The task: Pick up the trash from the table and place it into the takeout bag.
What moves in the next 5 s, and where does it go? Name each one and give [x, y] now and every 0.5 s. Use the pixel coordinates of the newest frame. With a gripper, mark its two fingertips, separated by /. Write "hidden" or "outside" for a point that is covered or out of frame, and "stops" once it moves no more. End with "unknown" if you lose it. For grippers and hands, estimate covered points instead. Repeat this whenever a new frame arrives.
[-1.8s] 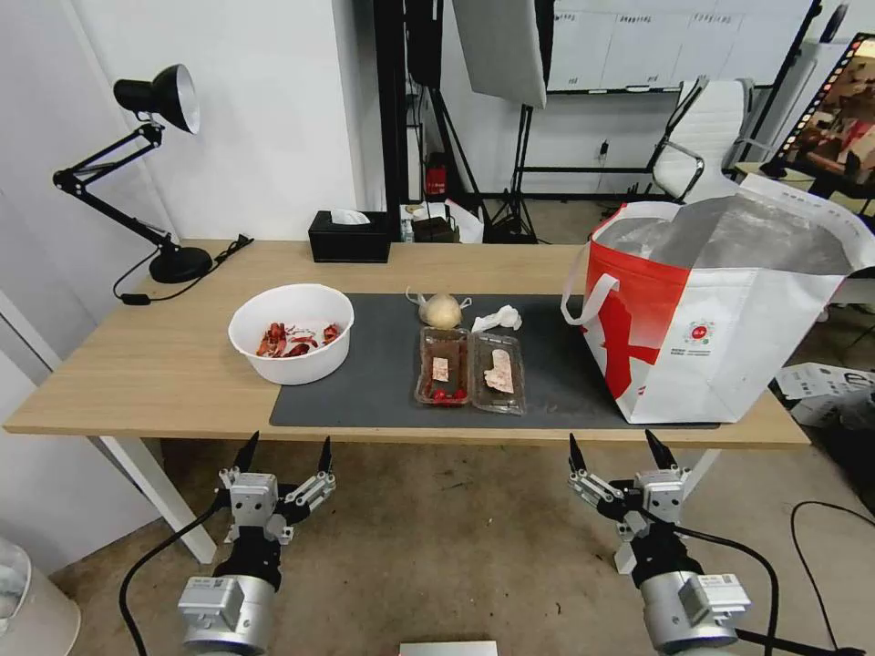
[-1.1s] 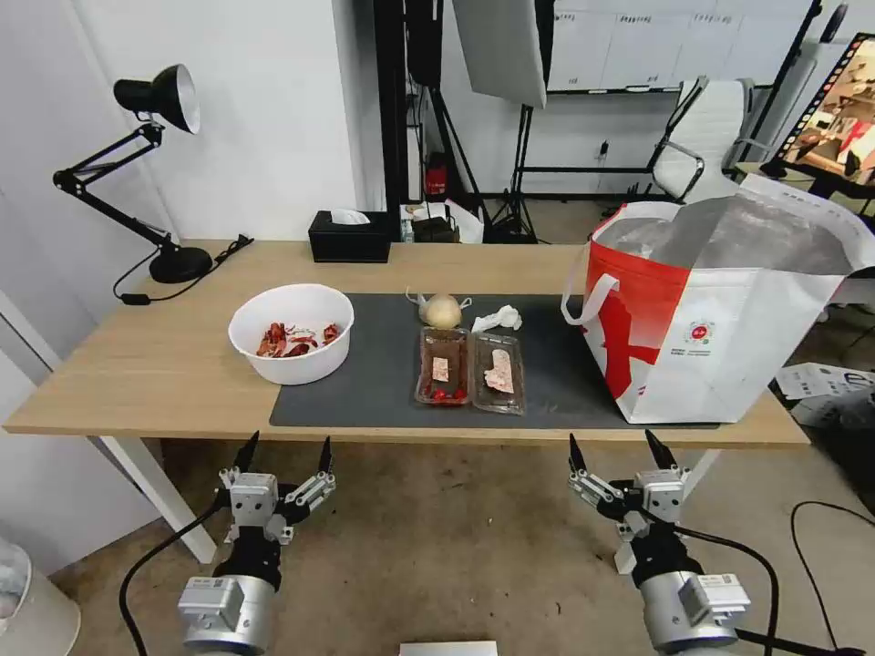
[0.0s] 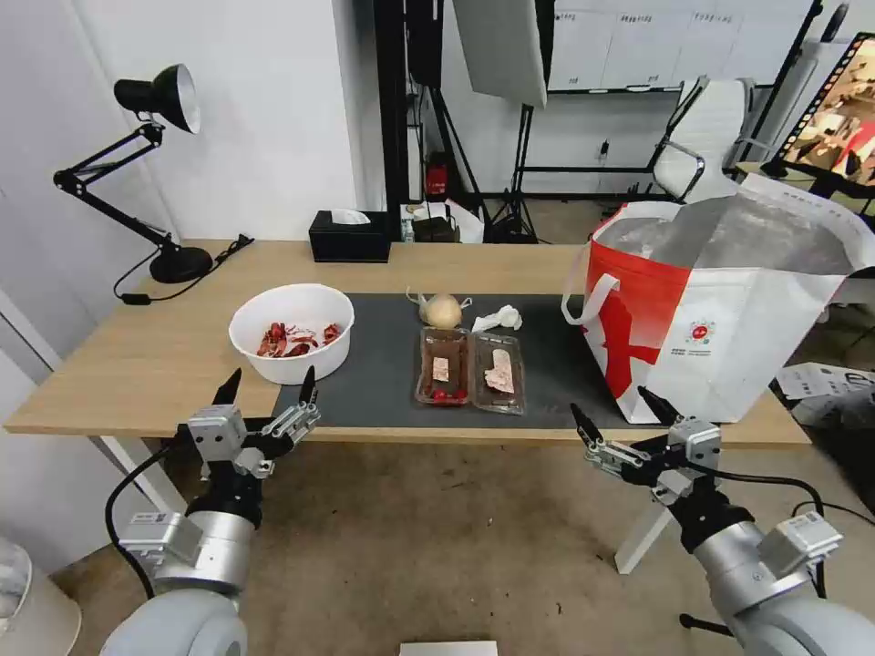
clear plastic clamshell food container: [469, 370] [469, 370] [469, 370] [469, 370] [469, 370] [469, 370] [469, 370] [470, 365] [456, 361] [445, 360] [444, 361]
robot's left gripper: [235, 374]/[311, 369] [240, 374]/[316, 370] [255, 381]/[324, 373] [246, 384]/[317, 376] [235, 388]/[307, 382] [221, 399]/[294, 393] stops
robot's right gripper: [642, 390]/[574, 407] [644, 399]/[579, 402] [616, 416]/[577, 390] [602, 420]/[570, 388] [516, 419]/[491, 383] [474, 414]/[452, 374] [475, 411]/[455, 370] [483, 402]/[465, 361] [487, 364]/[458, 332] [460, 356]/[431, 322] [470, 301]/[443, 315]

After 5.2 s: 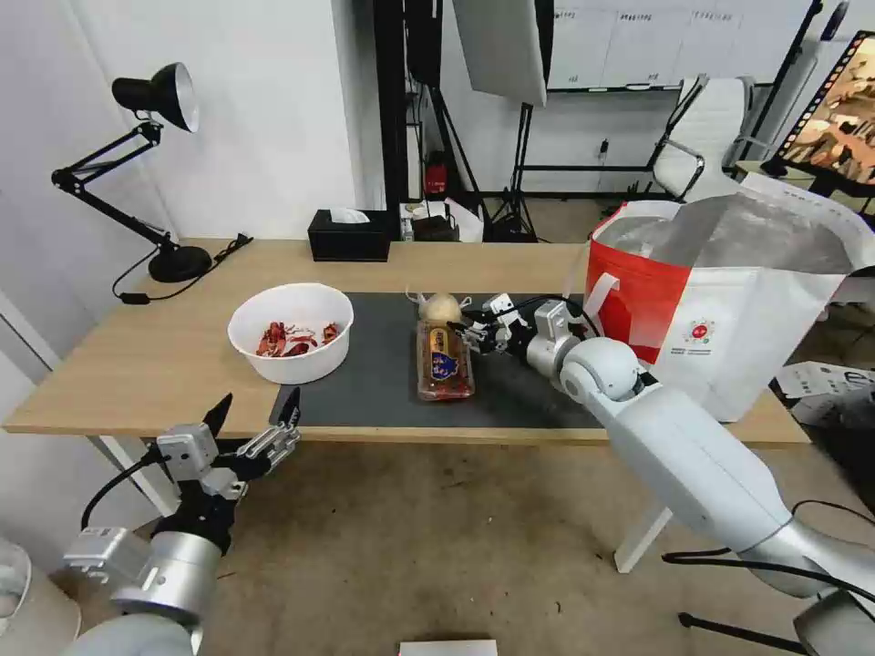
clear plastic clamshell food container: [444, 361] [445, 362] [446, 363] [447, 364] [448, 364] [448, 362] [447, 360] [446, 357] [417, 252] [571, 152] [708, 191]
robot's left gripper: [228, 399]/[298, 390] [288, 392]/[340, 382] [361, 378]/[394, 361] [395, 355]/[423, 334] [406, 375]/[433, 348] [415, 381]/[441, 359] [425, 376]/[436, 367] [429, 365]/[429, 365] [398, 297]/[399, 297] [515, 149]/[515, 149] [682, 206]/[683, 206]
robot's right gripper: [465, 314]/[451, 324] [434, 337]/[434, 337] [449, 337]/[448, 337] [444, 338]/[444, 338] [441, 334]/[441, 334] [444, 334]/[444, 334] [446, 335]/[446, 335] [447, 336]/[447, 336] [497, 289]/[489, 291] [583, 367]/[542, 379] [616, 398]/[554, 412]

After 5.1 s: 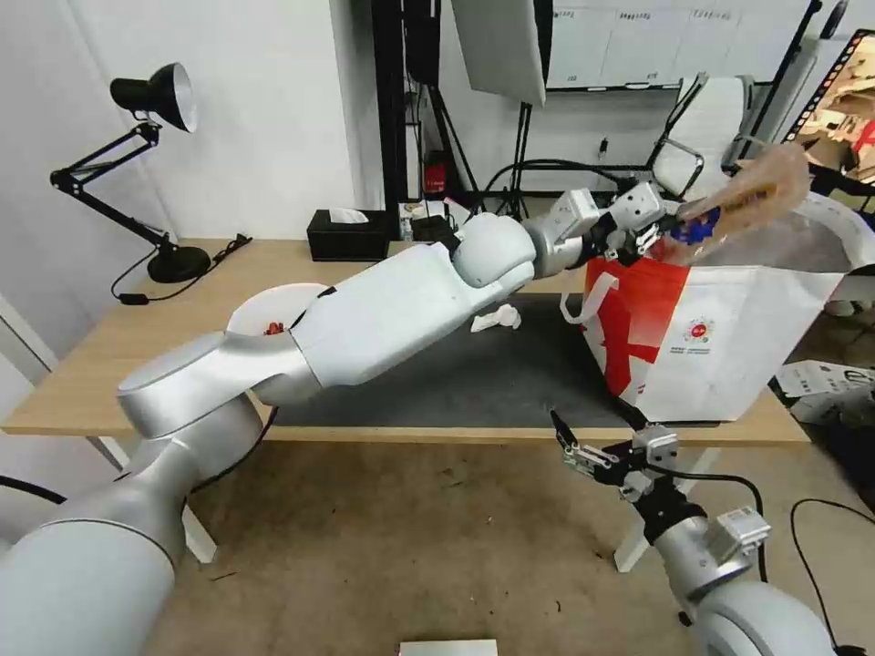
robot's left gripper: [681, 218]/[681, 218] [660, 206]/[675, 223] [537, 193]/[587, 228] [329, 326]/[392, 357] [274, 423]/[340, 443] [282, 422]/[346, 442] [282, 412]/[346, 432] [280, 418]/[343, 437] stops
robot's right gripper: [617, 400]/[555, 414] [614, 401]/[553, 416] [635, 383]/[568, 399] [665, 382]/[589, 399] [657, 449]/[588, 463] [650, 444]/[583, 460] [560, 373]/[507, 396] [535, 308]/[484, 315] [528, 306]/[479, 307] [519, 313]/[472, 314] [517, 316]/[471, 315]

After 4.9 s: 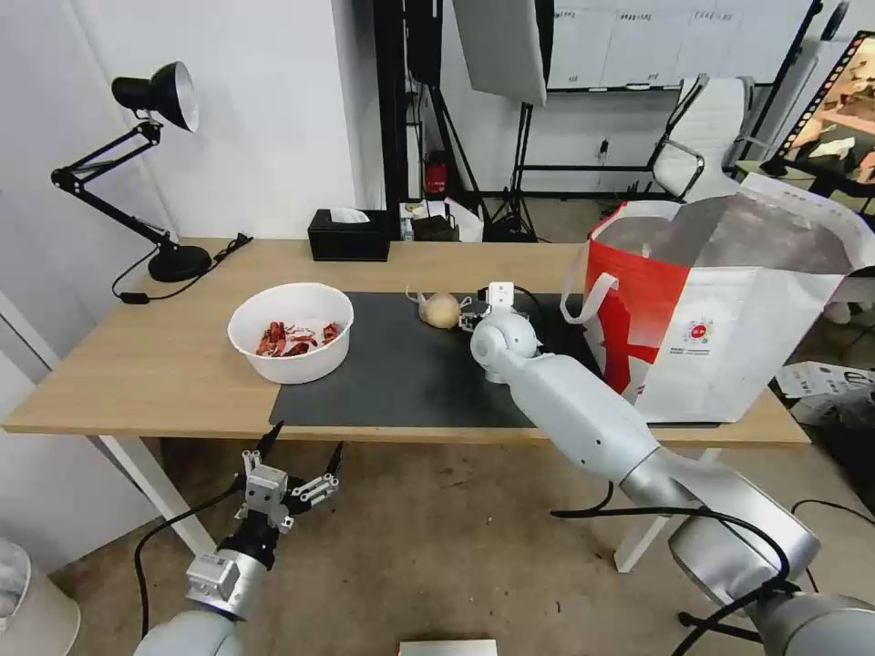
crumpled white tissue: hidden hidden hidden [560, 274] [643, 238] [726, 202] [720, 202] hidden hidden hidden hidden
robot's left gripper: [279, 425]/[342, 444] [280, 426]/[342, 445] [282, 426]/[345, 445] [282, 424]/[345, 444] [286, 423]/[349, 444] [294, 426]/[357, 447] [292, 425]/[356, 445] [292, 417]/[357, 438] [271, 420]/[341, 436] [275, 448]/[340, 461] [276, 448]/[342, 462]
robot's right gripper: [516, 315]/[470, 315] [511, 322]/[481, 321] [506, 314]/[502, 314] [524, 270]/[524, 270] [604, 199]/[604, 199] [732, 215]/[724, 215] [760, 207]/[705, 209] [705, 212]/[633, 212] [625, 341]/[562, 359] [624, 433]/[561, 447] [621, 435]/[559, 448]

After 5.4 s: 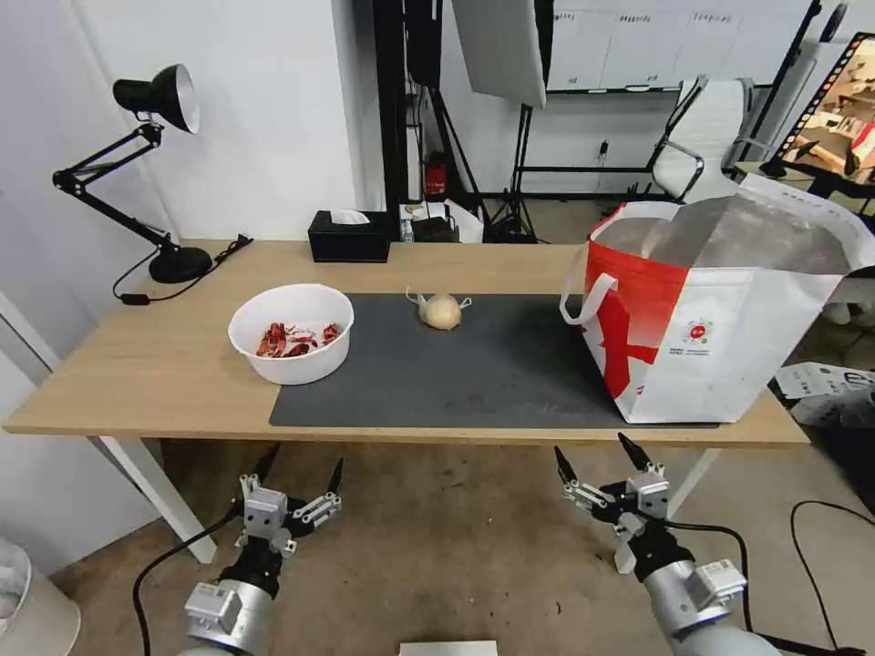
round beige pouch with white loops: [440, 310] [440, 310] [440, 310] [440, 310] [440, 310] [439, 308] [469, 286] [612, 192] [689, 185] hidden hidden
robot's right gripper: [620, 436]/[558, 449] [601, 404]/[542, 418] [520, 304]/[471, 318] [475, 283]/[431, 296] [463, 297]/[420, 311] [455, 308]/[427, 316] [463, 297]/[456, 299] [609, 171]/[603, 173] [706, 208]/[692, 210] [735, 217]/[676, 227] [742, 225]/[660, 238]

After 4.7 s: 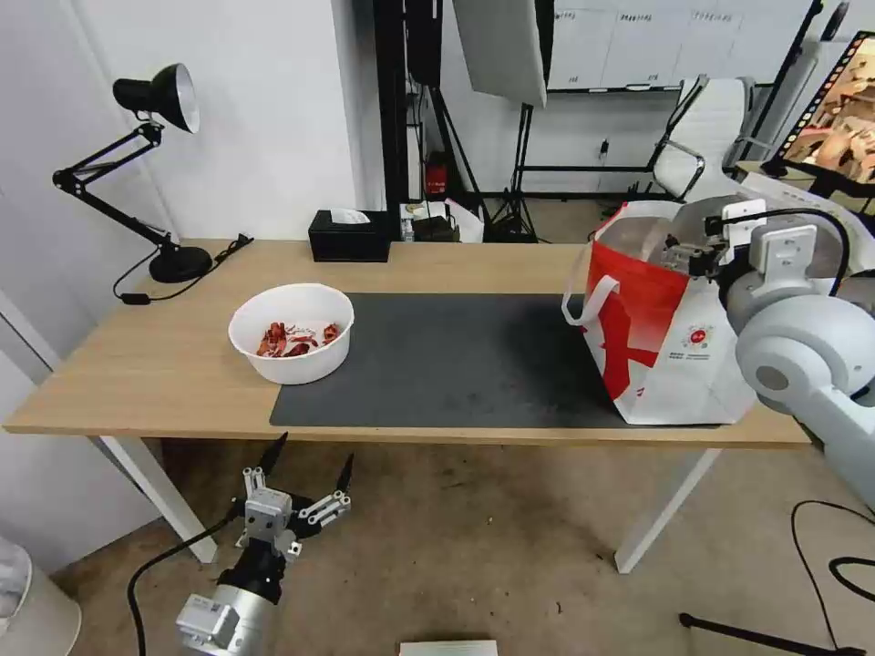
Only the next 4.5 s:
robot's left gripper: [283, 437]/[352, 456] [277, 430]/[348, 449] [262, 434]/[336, 449] [269, 438]/[340, 453] [249, 410]/[320, 420] [191, 325]/[246, 318] [196, 327]/[243, 314] [214, 339]/[255, 327] [238, 341]/[253, 336] [254, 329]/[254, 329]
robot's right gripper: [749, 221]/[672, 234] [714, 217]/[635, 224] [632, 343]/[567, 355] [622, 433]/[560, 443] stops

